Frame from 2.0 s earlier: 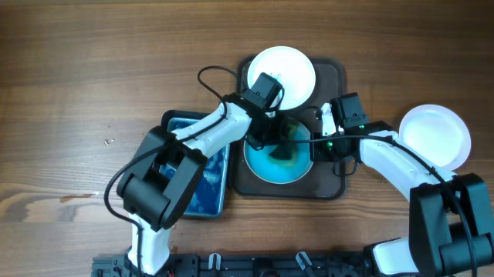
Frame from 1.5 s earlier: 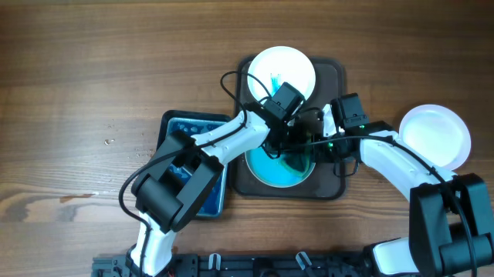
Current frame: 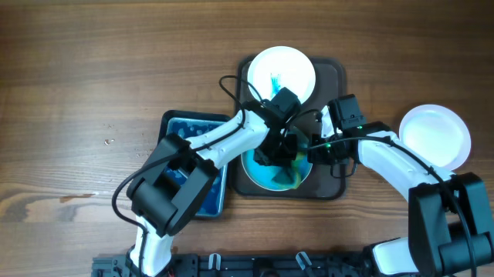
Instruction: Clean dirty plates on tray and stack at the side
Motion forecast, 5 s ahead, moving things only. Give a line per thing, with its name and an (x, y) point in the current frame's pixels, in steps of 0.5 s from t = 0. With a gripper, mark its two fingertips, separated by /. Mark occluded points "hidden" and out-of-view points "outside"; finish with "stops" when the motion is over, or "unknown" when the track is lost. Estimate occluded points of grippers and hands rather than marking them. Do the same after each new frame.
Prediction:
white plate: (277, 157) (277, 155) (276, 152) (278, 148) (285, 141) (217, 135) (206, 130) (207, 126) stops
green and yellow sponge: (289, 168) (257, 156) (225, 144) (196, 146) (195, 158) (195, 158) (195, 158) hidden hidden hidden hidden
robot's left gripper: (289, 165)/(289, 165) (250, 149)/(250, 149) (242, 130)/(242, 130) (190, 148)/(191, 148) (154, 141)/(188, 121) (117, 143)/(144, 113) stops
robot's right gripper: (311, 154)/(311, 154) (309, 153)/(310, 153) (310, 153)/(310, 153) (311, 151)/(311, 151) (320, 135)/(320, 135) (249, 119)/(249, 118) (235, 114)/(235, 114) (230, 113)/(230, 113) (226, 114)/(226, 114) (223, 114)/(223, 114) (221, 113)/(221, 113)

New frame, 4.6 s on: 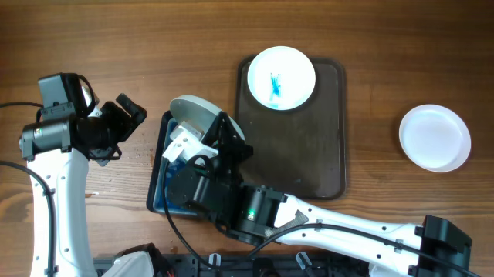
white plate: (208, 129) (204, 125) (204, 118) (217, 108) (286, 97) (418, 94) (430, 122) (436, 137) stops
robot's left gripper: (118, 142)/(144, 112) (118, 142)/(144, 112) (118, 142)/(144, 112) (118, 142)/(144, 112) (118, 142)/(144, 112) (118, 142)/(144, 112) (118, 142)/(144, 112) (118, 142)/(144, 112) (118, 142)/(144, 112) (131, 132)/(161, 110) (144, 132)/(172, 121)
robot's right gripper: (222, 113)/(222, 113) (221, 113)/(221, 113) (222, 103)/(222, 102) (235, 105)/(235, 105) (328, 81)/(328, 81) (469, 133)/(470, 133) (454, 150)/(466, 168) (344, 100)/(360, 102) (302, 132)/(323, 132) stops

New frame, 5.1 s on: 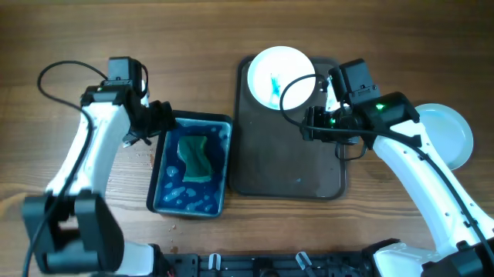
white plate: (281, 78) (281, 78) (281, 78) (281, 78) (281, 78) (281, 78) (281, 78) (281, 78) (281, 78) (278, 81) (273, 85)
green and yellow sponge: (195, 158) (192, 158) (193, 147) (192, 135) (191, 130) (191, 127) (191, 124) (190, 121) stops
black tub of blue water: (190, 164) (188, 164) (192, 152) (190, 140) (189, 136) (188, 132) (187, 129) (187, 126) stops
robot's left gripper: (141, 136)/(172, 125) (153, 136)/(160, 134) (156, 133)/(156, 133) (155, 100)/(155, 100) (154, 84)/(154, 84) (153, 117)/(159, 116) (158, 116)/(158, 116) (156, 101)/(157, 101) (135, 112)/(163, 105) (151, 133)/(187, 124) (154, 141)/(189, 131)
robot's right gripper: (302, 129)/(325, 131) (303, 130)/(325, 133) (303, 130)/(325, 133) (303, 130)/(325, 132) (303, 115)/(324, 118) (304, 115)/(326, 118) (304, 115)/(326, 118) (305, 114)/(326, 117) (311, 92)/(333, 93) (302, 88)/(321, 89) (312, 95)/(312, 95)

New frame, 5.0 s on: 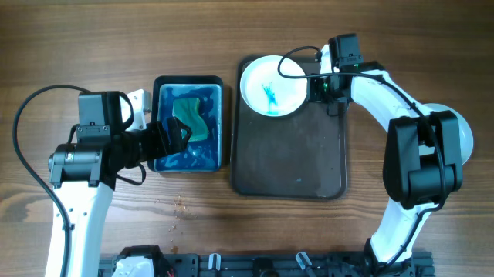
white plate: (273, 85) (271, 87) (272, 94) (276, 114) (278, 136) stops
green and yellow sponge: (190, 119) (190, 119) (190, 119) (190, 119) (190, 119) (190, 119) (193, 122) (191, 130) stops
robot's left gripper: (154, 141)/(189, 131) (154, 141)/(189, 131) (154, 140)/(189, 131) (158, 139)/(192, 130) (159, 133)/(193, 125) (164, 141)/(195, 131) (191, 135)/(192, 134) (176, 131)/(199, 121) (186, 119)/(186, 119) (174, 116)/(192, 109) (190, 127)/(190, 127)
robot's right gripper: (311, 94)/(312, 94) (300, 84)/(320, 82) (301, 88)/(302, 88) (323, 105)/(324, 105) (308, 145)/(315, 148) (311, 120)/(324, 120) (313, 126)/(327, 126) (314, 128)/(327, 128) (314, 129)/(327, 129) (314, 130)/(327, 130) (316, 129)/(335, 131)

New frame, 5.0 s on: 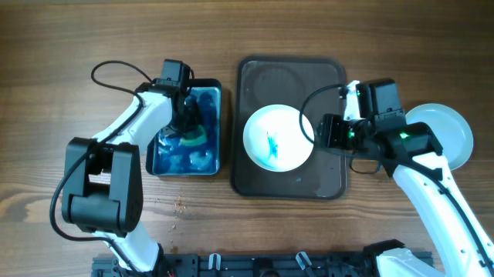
green and yellow sponge: (191, 130) (191, 106) (199, 102) (211, 103) (254, 113) (280, 141) (288, 139) (297, 136) (293, 133) (281, 129) (272, 129)
robot's left gripper: (190, 127)/(190, 127) (185, 92)/(185, 92) (197, 97)/(197, 97) (204, 99)/(205, 99) (265, 118)/(265, 118) (264, 145)/(264, 145) (274, 129)/(274, 129) (304, 142)/(304, 142) (277, 149)/(277, 149) (251, 131)/(251, 130) (294, 133)/(295, 133)
robot's right gripper: (317, 129)/(337, 131) (320, 131)/(339, 133) (309, 137)/(323, 137) (312, 140)/(312, 140) stops

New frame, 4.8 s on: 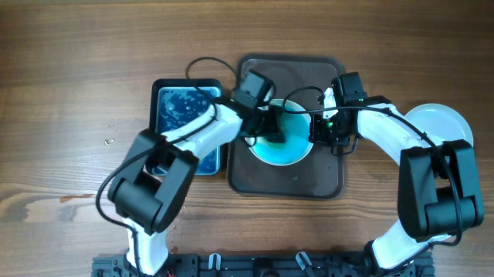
white plate: (279, 132) (279, 134) (278, 136) (277, 136) (275, 133) (251, 116) (224, 100) (207, 98) (203, 94) (200, 90) (200, 89)
green and yellow sponge: (274, 126) (268, 132) (262, 138) (219, 130) (185, 146) stops
robot's left gripper: (280, 128)/(280, 128) (300, 141)/(300, 141) (256, 143)/(256, 143) (240, 115)/(240, 115) (180, 144)/(184, 142) (155, 126)/(186, 106) (142, 119)/(173, 96) stops
robot's right gripper: (311, 139)/(311, 139) (311, 139)/(312, 139) (310, 140)/(310, 140) (310, 139)/(310, 140) (310, 136)/(310, 136) (321, 125)/(321, 125) (257, 89)/(257, 89) (225, 88)/(226, 87) (233, 81)/(233, 80) (226, 77)/(226, 76) (227, 77)/(227, 77)

